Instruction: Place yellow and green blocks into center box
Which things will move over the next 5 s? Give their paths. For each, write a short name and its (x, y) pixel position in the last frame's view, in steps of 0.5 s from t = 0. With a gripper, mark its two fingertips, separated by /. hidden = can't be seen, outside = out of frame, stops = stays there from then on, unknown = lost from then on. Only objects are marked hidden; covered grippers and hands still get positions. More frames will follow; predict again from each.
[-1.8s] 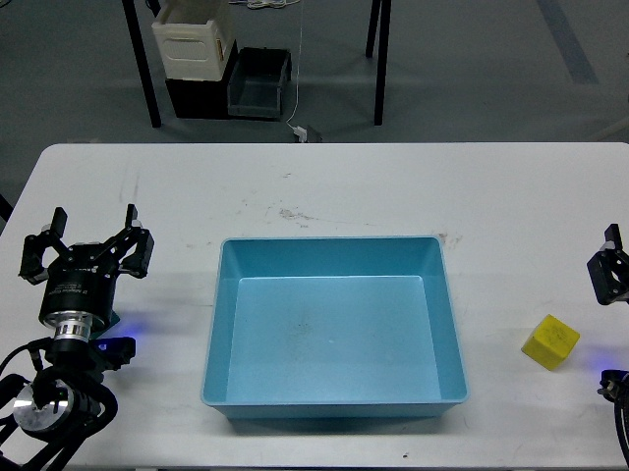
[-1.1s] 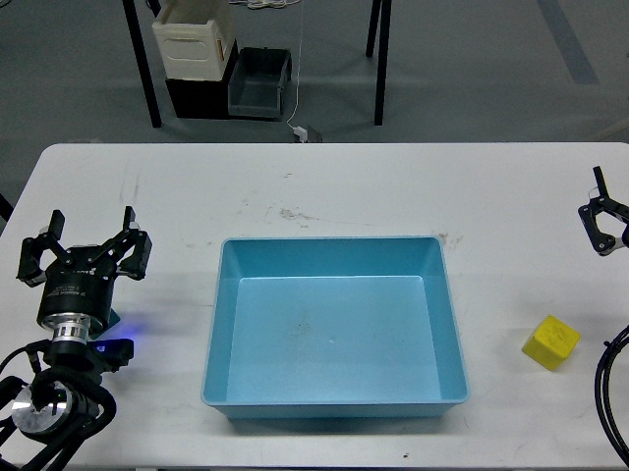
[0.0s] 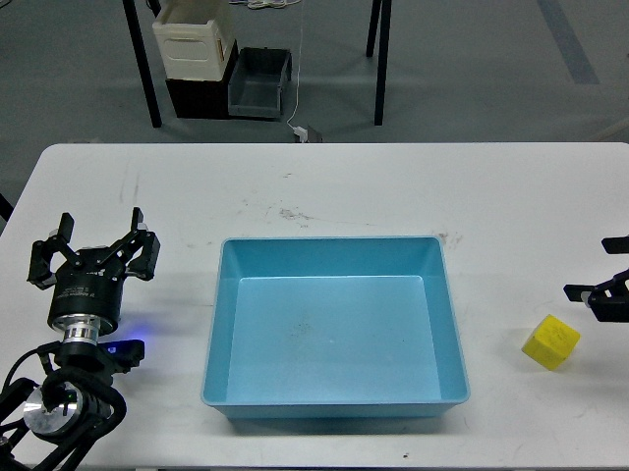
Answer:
yellow block: (550, 342) (550, 342) (550, 341) (549, 339) (547, 330) (461, 226) (396, 269) (379, 331) (377, 339) stops
robot's left gripper: (76, 213)/(140, 210) (79, 215)/(143, 211) (79, 217)/(142, 213) (78, 219)/(141, 215) (77, 219)/(141, 215) (73, 215)/(137, 211) (58, 211)/(123, 204) (39, 197)/(106, 191) outside/(59, 165) (21, 66)/(35, 109) (113, 187)/(72, 163)
robot's right gripper: (570, 270)/(606, 229) (548, 340)/(575, 294) (551, 357)/(577, 313) (542, 362)/(559, 333) (547, 329)/(547, 329) (452, 188)/(453, 187) (386, 292)/(387, 287) (381, 337)/(392, 285) (328, 247)/(350, 199) (353, 57)/(377, 54) (543, 121)/(516, 156)

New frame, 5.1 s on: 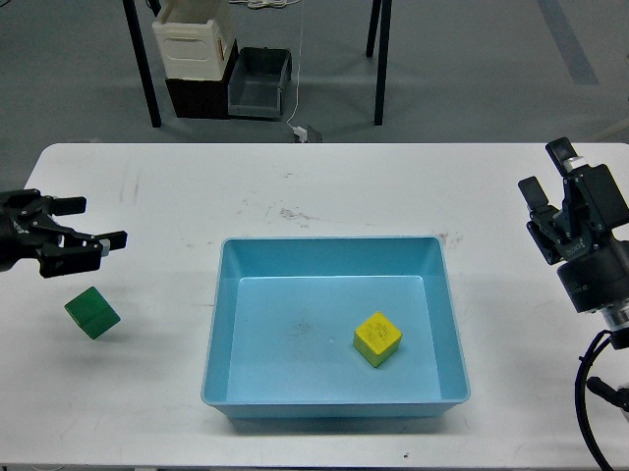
green block: (92, 313) (94, 313) (98, 316) (102, 318) (149, 241) (275, 246) (303, 300) (304, 325) (306, 330) stops
robot's left gripper: (119, 235)/(80, 203) (115, 309)/(83, 270) (122, 320)/(92, 288) (116, 329)/(107, 319) (134, 215)/(127, 209) (317, 221)/(313, 210) (318, 308)/(313, 283) (312, 317)/(299, 266) (321, 123)/(304, 139) (115, 81)/(173, 124) (100, 191)/(167, 207)
robot's right gripper: (559, 147)/(530, 182) (583, 183)/(549, 217) (588, 185)/(554, 219) (592, 185)/(558, 219) (596, 192)/(563, 226) (602, 217)/(570, 251) (606, 217)/(573, 250) (600, 219)/(567, 253) (595, 192)/(559, 226) outside/(554, 216) outside/(554, 220)

